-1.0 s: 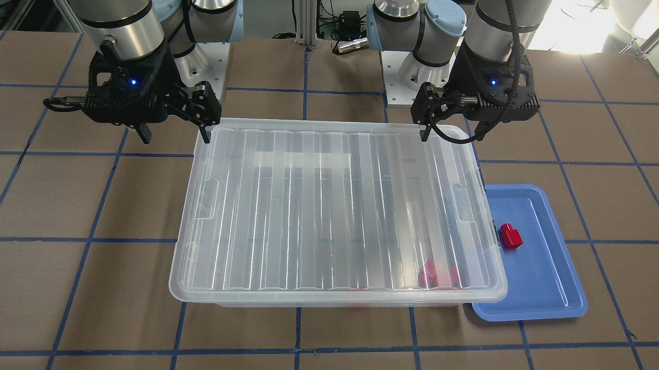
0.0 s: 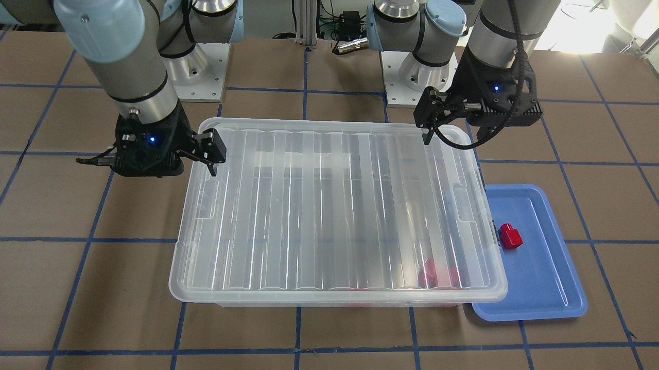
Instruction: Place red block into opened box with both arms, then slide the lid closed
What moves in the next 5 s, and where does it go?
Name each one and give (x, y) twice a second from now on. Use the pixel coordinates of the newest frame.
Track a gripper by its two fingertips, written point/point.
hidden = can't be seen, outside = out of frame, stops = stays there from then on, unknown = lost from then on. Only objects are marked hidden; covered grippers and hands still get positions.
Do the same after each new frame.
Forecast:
clear plastic lid: (336, 207) (325, 207) (313, 207) (281, 206) (249, 206) (232, 206) stops
red block: (511, 236) (511, 236) (511, 236) (511, 236) (511, 236) (517, 237) (529, 238) (542, 238) (490, 218) (446, 202) (435, 206)
robot's left gripper: (477, 142)/(427, 143) (531, 159)/(485, 161) (565, 186)/(525, 187) (556, 211)/(521, 213) (539, 224)/(506, 226) (527, 230)/(497, 234) (520, 236)/(504, 238) (542, 237)/(529, 238) (504, 210)/(488, 210) (446, 200)/(431, 199) (431, 204)/(417, 203)
robot's right gripper: (212, 169)/(163, 170) (205, 192)/(160, 193) (174, 196)/(126, 196) (141, 199)/(91, 197) (102, 200)/(50, 196) (88, 198)/(36, 193) (88, 191)/(35, 187) (119, 143)/(64, 138) (166, 136)/(110, 133) stops

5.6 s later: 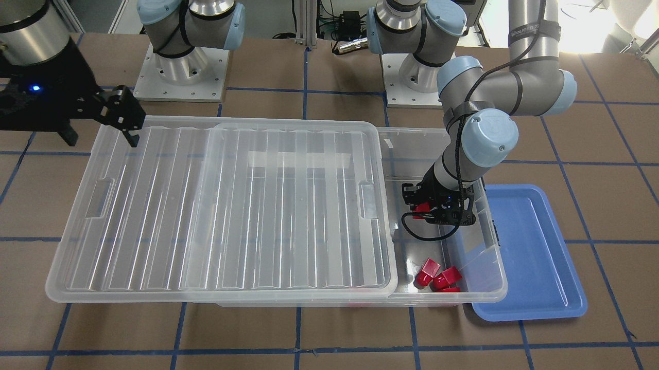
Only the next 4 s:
clear plastic lid: (230, 206) (230, 206) (230, 206) (232, 206) (236, 206) (254, 207) (285, 209) (301, 208) (317, 207)
robot's left gripper: (425, 208)/(412, 207) (423, 208)/(410, 208) (441, 206)/(407, 205) (460, 188)/(418, 186) (478, 156)/(430, 152) (482, 147)/(433, 144) stops
robot's right gripper: (132, 143)/(75, 142) (35, 150)/outside (32, 165)/outside (61, 191)/(15, 193) (78, 196)/(31, 199) (104, 198)/(57, 204) (133, 199)/(86, 206) (165, 200)/(119, 204) (160, 203)/(111, 206)

